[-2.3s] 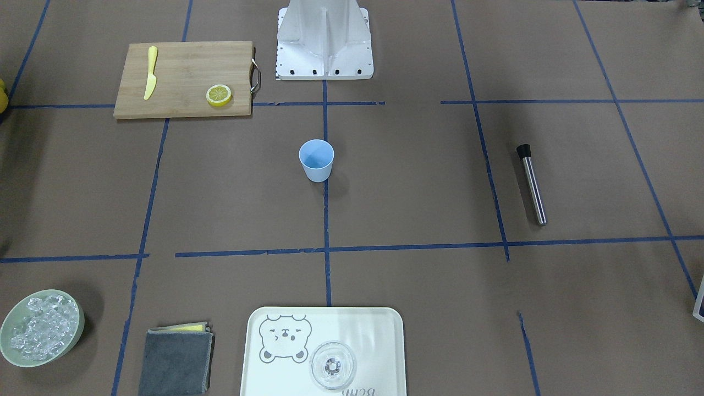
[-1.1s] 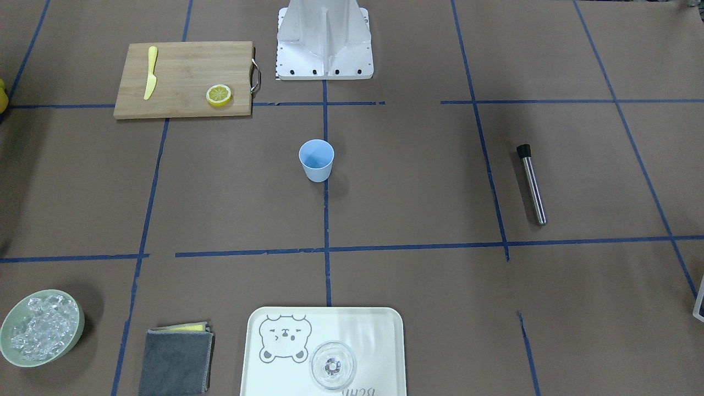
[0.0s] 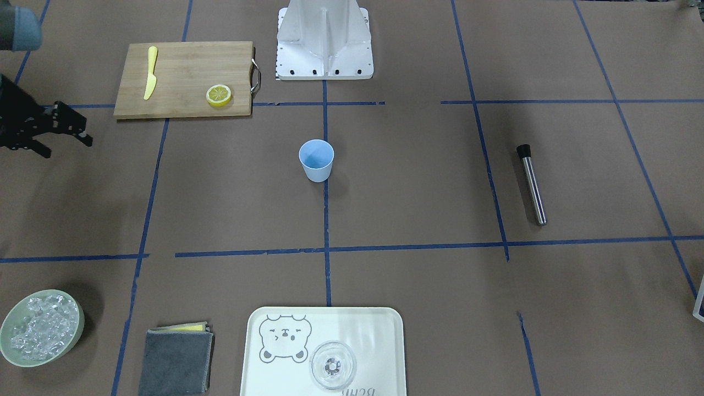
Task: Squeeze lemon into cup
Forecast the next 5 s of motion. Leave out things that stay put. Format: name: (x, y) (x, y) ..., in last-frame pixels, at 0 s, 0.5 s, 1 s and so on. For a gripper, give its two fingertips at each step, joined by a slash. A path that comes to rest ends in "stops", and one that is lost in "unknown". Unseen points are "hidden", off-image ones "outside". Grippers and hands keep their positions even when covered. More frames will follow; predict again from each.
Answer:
robot's right gripper: (91, 143)/(52, 154) (183, 118)/(148, 123) (227, 107)/(193, 109) (237, 100)/(202, 102) (234, 98)/(200, 99) (234, 96)/(200, 96) (230, 97)/(199, 96) (228, 98)/(203, 97) stops

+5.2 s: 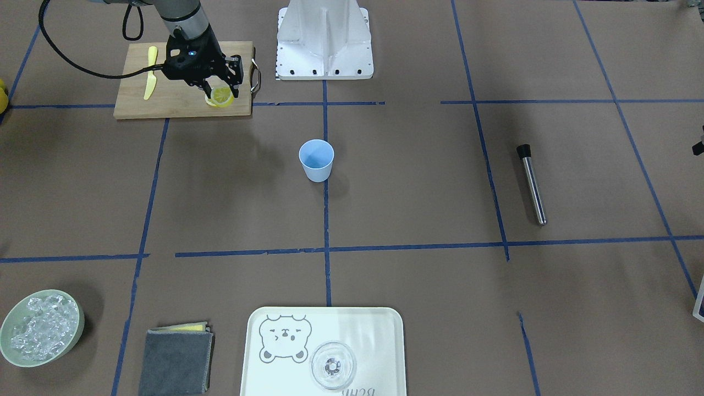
lemon slice: (222, 96) (261, 115) (299, 134) (307, 143) (316, 153) (316, 157) (317, 162) stops
robot's left gripper: outside/(691, 152) outside/(689, 151) outside/(688, 150) outside/(688, 149) outside/(688, 149) outside/(687, 149) (700, 170)/(663, 158) (604, 193)/(570, 187) (551, 197)/(517, 194) (547, 200)/(518, 199) (541, 203)/(524, 203)
robot's right gripper: (235, 96)/(212, 97) (273, 112)/(249, 112) (311, 136)/(286, 136) (327, 150)/(301, 149) (328, 155)/(302, 154) (329, 154)/(299, 153) (325, 146)/(289, 145) (252, 132)/(212, 132) (201, 132)/(159, 133) stops

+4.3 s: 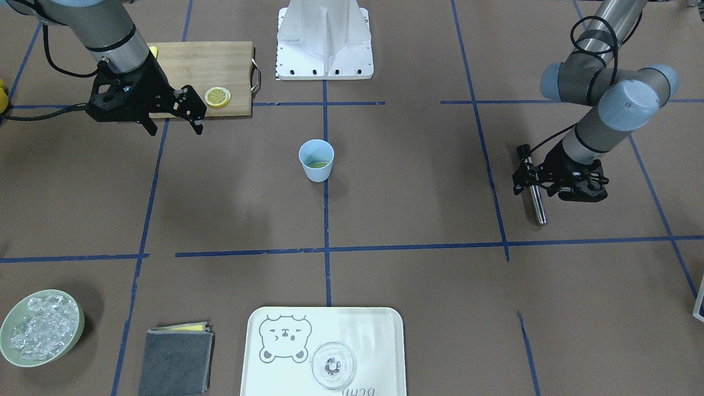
steel muddler with black tip: (531, 184) (530, 183) (528, 183) (483, 177) (419, 170) (367, 148) (332, 129) (328, 137) (324, 143) (318, 150) (317, 153)
robot's left gripper: (546, 199)/(515, 198) (546, 202)/(521, 202) (535, 204)/(525, 203) (517, 202)/(506, 201) (434, 187)/(422, 186) (358, 162)/(344, 158) (343, 136)/(327, 132) (339, 140)/(324, 136) (333, 151)/(318, 147) (324, 157)/(310, 153) (321, 161)/(307, 157)
robot's right gripper: (199, 132)/(157, 133) (199, 132)/(157, 133) (198, 132)/(156, 133) (195, 132)/(154, 133) (183, 132)/(141, 132) (157, 140)/(112, 140) stops

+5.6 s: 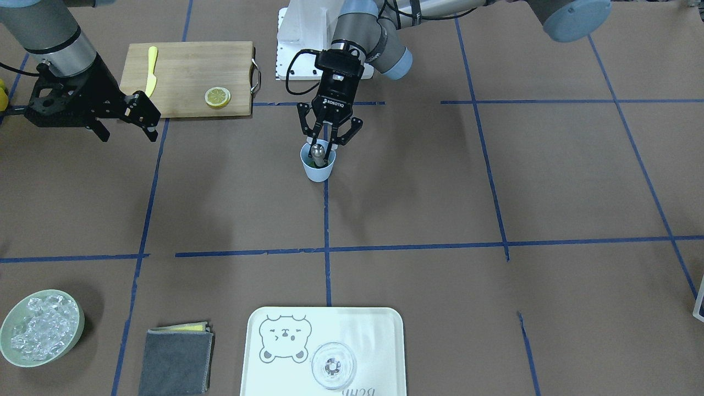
steel muddler with black tip: (318, 157) (319, 158) (327, 145) (337, 129) (391, 153) (473, 200) (501, 194) (529, 187) (548, 181) (538, 179) (528, 178)
robot's left gripper: (323, 168)/(309, 164) (323, 168)/(310, 165) (317, 153)/(304, 149) (322, 110)/(306, 104) (401, 169)/(386, 165) (499, 225)/(484, 221) (542, 212)/(529, 210) (562, 201)/(551, 202) (555, 199)/(544, 201) (538, 198)/(527, 199) (530, 197)/(519, 197)

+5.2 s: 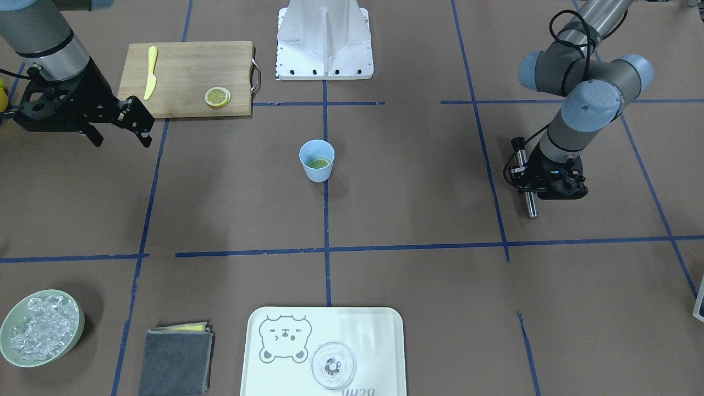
robot's left gripper: (530, 197)/(519, 197) (531, 196)/(520, 197) (531, 197)/(519, 197) (535, 196)/(514, 196) (560, 189)/(520, 186) (651, 180)/(608, 171) outside/(685, 152) outside outside stops
robot's right gripper: (147, 144)/(103, 143) (147, 144)/(103, 143) (147, 142)/(103, 142) (147, 140)/(103, 140) (134, 141)/(90, 140) (43, 149)/outside outside outside outside outside outside

